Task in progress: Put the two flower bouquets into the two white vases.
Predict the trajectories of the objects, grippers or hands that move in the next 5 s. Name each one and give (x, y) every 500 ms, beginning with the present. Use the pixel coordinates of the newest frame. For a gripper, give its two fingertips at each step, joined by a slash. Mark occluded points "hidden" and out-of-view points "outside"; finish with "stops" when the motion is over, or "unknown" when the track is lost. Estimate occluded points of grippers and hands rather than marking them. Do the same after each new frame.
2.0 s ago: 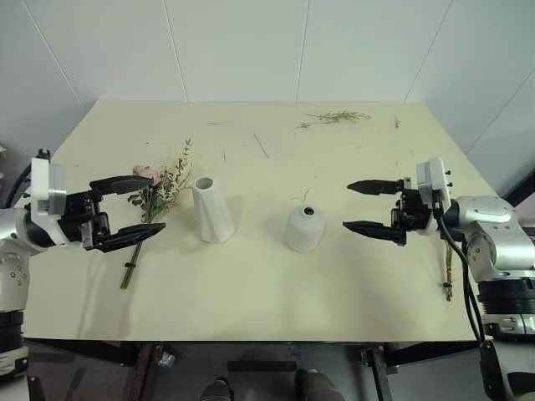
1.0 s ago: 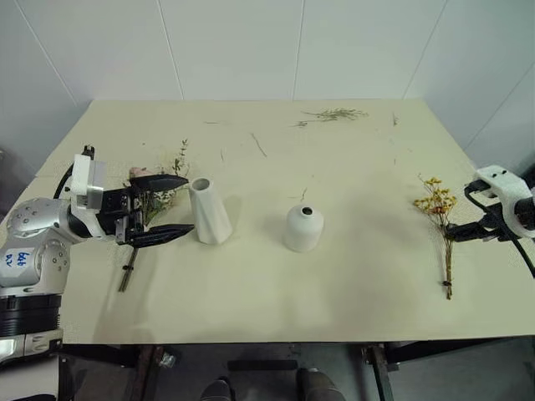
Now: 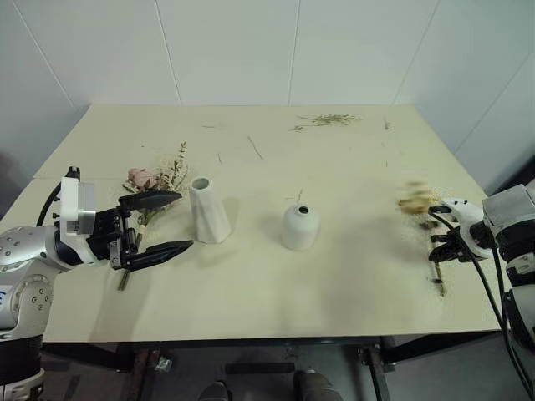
yellow flower bouquet: (428, 228) (367, 155) (380, 68) (341, 103) (337, 116) (343, 117) (347, 122) (333, 115) (343, 125) (392, 157) (372, 150)
left gripper: (182, 195)/(194, 242) (178, 182)/(190, 229) (176, 177)/(187, 221) (183, 174)/(195, 218) (184, 172)/(197, 215) (183, 169)/(198, 211) (179, 168)/(196, 211) (179, 168)/(196, 211) (177, 163)/(194, 205) (179, 161)/(196, 204) (179, 159)/(196, 202)
right gripper: (431, 238)/(429, 258) (372, 194)/(369, 198) (344, 135)/(340, 139) (316, 173)/(313, 177) (315, 180)/(309, 185) (316, 184)/(304, 196) (322, 177)/(304, 204) (317, 173)/(303, 201) (315, 176)/(302, 208) (314, 178)/(300, 210) (314, 169)/(298, 194)

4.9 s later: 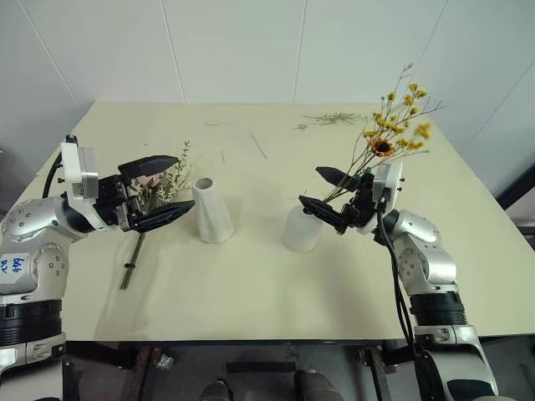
yellow flower bouquet: (374, 150) (361, 146) (340, 142) (324, 156) (319, 162) (316, 162) (313, 161) (316, 154) (321, 153) stops
left gripper: (179, 159)/(196, 202) (180, 159)/(197, 202) (181, 160)/(197, 202) (179, 161)/(197, 203) (177, 163)/(194, 204) (152, 173)/(171, 210) (94, 197)/(116, 222) (121, 223)/(144, 240) (142, 233)/(164, 246) (144, 237)/(154, 245) (140, 234)/(144, 238)
right gripper: (316, 169)/(298, 197) (305, 168)/(295, 183) (291, 170)/(287, 174) (289, 187)/(285, 196) (305, 179)/(295, 200) (334, 177)/(326, 208) (374, 186)/(367, 221) (379, 173)/(375, 215) (375, 175)/(375, 220) (364, 185)/(367, 234) (343, 188)/(349, 241)

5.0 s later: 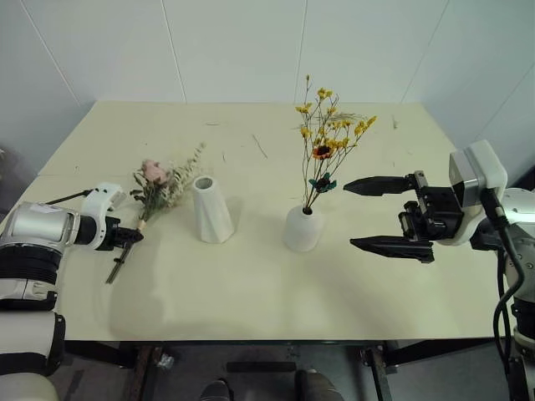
yellow flower bouquet: (324, 152) (330, 153) (337, 153) stops
pink rose bouquet: (155, 203) (90, 55) (128, 17) (146, 47) (166, 61) (171, 61) (171, 61) (173, 55) (179, 72) (185, 90) (187, 120)
left gripper: (140, 234)/(144, 238) (123, 119)/(129, 124) (157, 58)/(164, 62) (176, 95)/(182, 99) (196, 113)/(201, 117) (200, 114)/(206, 119) (198, 116)/(204, 121) (200, 110)/(206, 115) (203, 125)/(211, 131) (207, 140)/(217, 147) (196, 159)/(212, 171)
right gripper: (343, 188)/(349, 241) (331, 191)/(338, 241) (348, 193)/(343, 232) (360, 190)/(350, 229) (365, 187)/(352, 224) (365, 188)/(350, 225) (364, 189)/(349, 225) (364, 190)/(349, 226) stops

